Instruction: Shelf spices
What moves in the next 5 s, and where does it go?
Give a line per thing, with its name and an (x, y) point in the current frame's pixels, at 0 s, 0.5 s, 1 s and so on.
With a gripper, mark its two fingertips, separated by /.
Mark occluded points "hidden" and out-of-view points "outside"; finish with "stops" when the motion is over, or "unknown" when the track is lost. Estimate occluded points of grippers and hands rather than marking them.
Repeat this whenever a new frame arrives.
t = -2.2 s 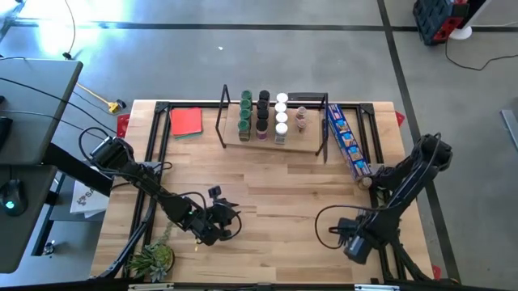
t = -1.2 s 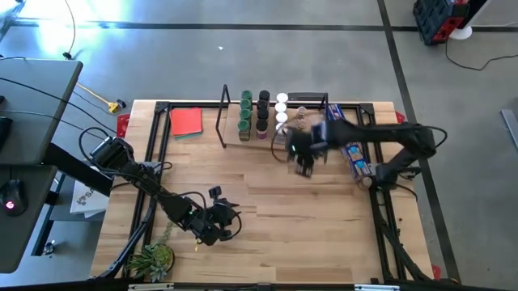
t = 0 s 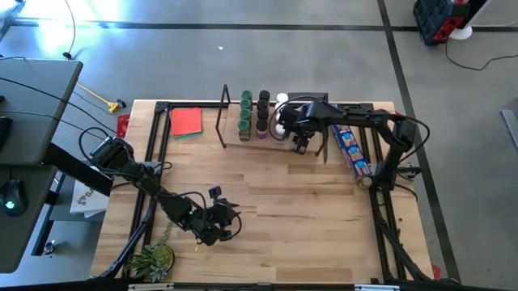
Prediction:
robot's right gripper: (300, 139)/(304, 130) (295, 133)/(298, 126) (296, 134)/(297, 132) (305, 133)/(307, 130) (295, 134)/(297, 132) (299, 133)/(301, 130) (299, 131)/(301, 128) (339, 171)/(341, 168) (355, 192)/(358, 189) (360, 191)/(364, 188) (367, 183)/(370, 180)

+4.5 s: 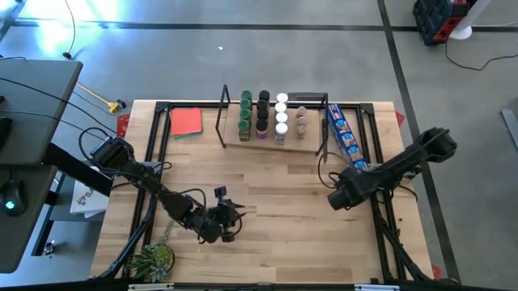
robot's right gripper: (360, 191)/(364, 188) (367, 183)/(370, 180) (371, 180)/(371, 180) (364, 184)/(364, 184) (330, 189)/(330, 189) (318, 187)/(319, 185) (336, 198)/(343, 185) (331, 197)/(340, 186) (333, 198)/(340, 191) (304, 180)/(309, 175) (296, 152)/(300, 146)

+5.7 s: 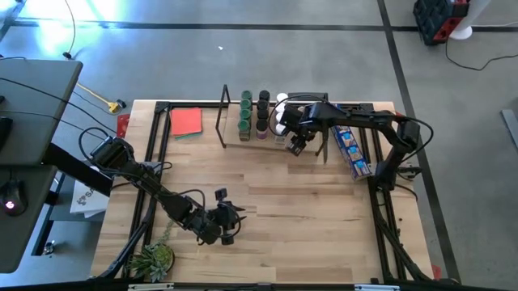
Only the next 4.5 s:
robot's left gripper: (245, 210)/(246, 216) (245, 211)/(246, 217) (230, 192)/(231, 198) (203, 163)/(203, 164) (201, 161)/(201, 161) (202, 169)/(202, 169) (203, 165)/(203, 166) (203, 165)/(203, 165) (204, 161)/(204, 161) (204, 159)/(204, 159)
robot's right gripper: (297, 143)/(303, 135) (296, 142)/(303, 133) (315, 170)/(319, 157) (336, 198)/(334, 185) (337, 184)/(334, 178) (332, 187)/(329, 181) (326, 171)/(325, 165) stops

